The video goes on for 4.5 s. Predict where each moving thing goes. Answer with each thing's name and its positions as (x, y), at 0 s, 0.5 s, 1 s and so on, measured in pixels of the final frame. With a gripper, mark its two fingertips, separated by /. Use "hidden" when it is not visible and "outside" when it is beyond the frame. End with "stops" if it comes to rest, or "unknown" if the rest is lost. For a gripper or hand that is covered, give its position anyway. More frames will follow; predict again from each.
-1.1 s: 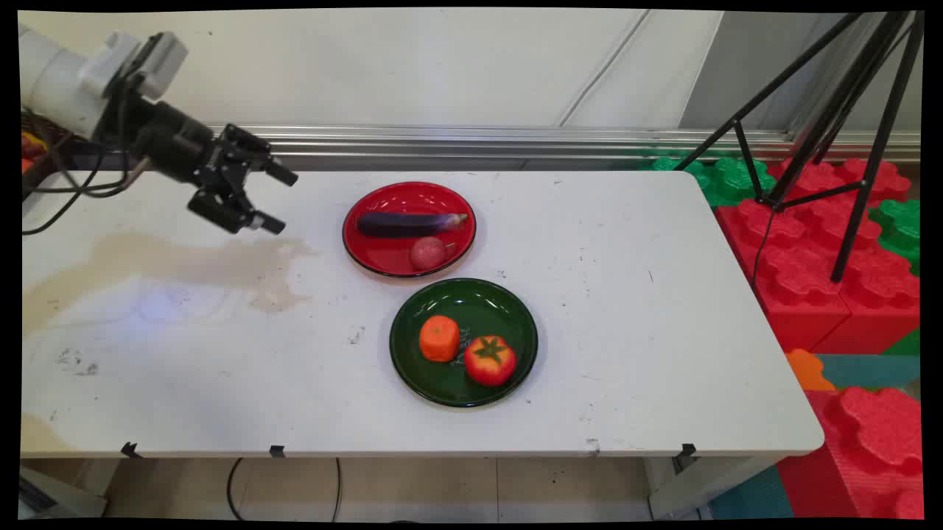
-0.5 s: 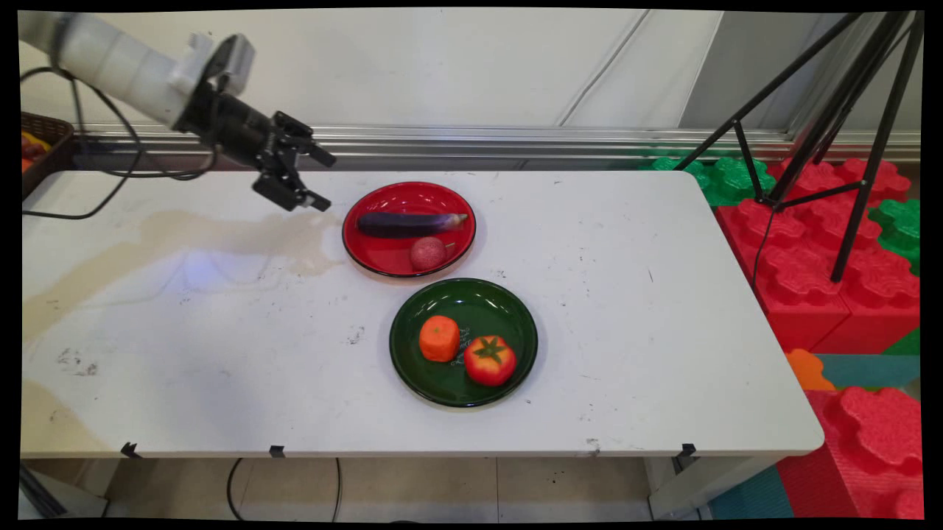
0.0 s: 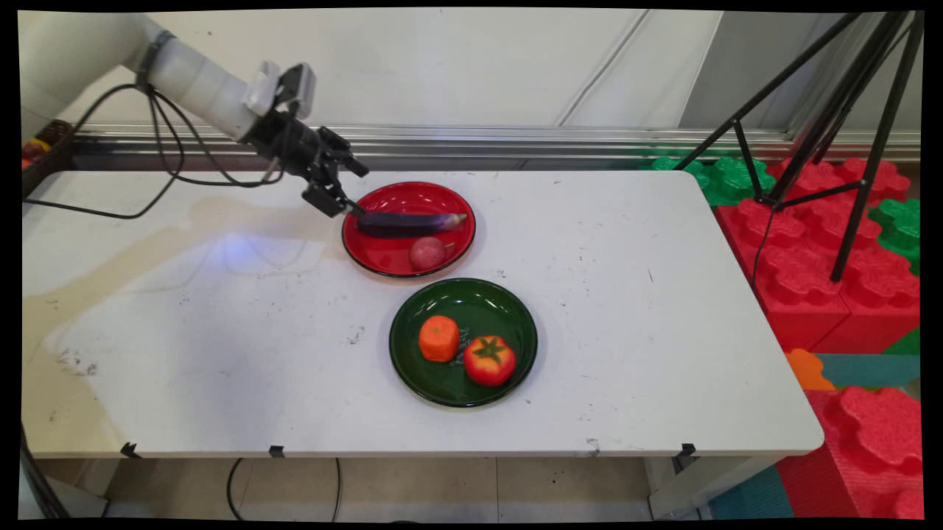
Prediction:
purple eggplant: (410, 224) (410, 224) (410, 222) (410, 220) (410, 218) (402, 207) (380, 197) (352, 197) (328, 221) (310, 252)
black robot gripper: (362, 213)/(365, 172) (369, 225)/(378, 187) (373, 227)/(382, 195) (376, 227)/(384, 201) (380, 227)/(386, 207) (371, 216)/(378, 198) (346, 210)/(353, 190) (316, 212)/(323, 190) (292, 234)/(300, 211) (273, 264)/(282, 242)

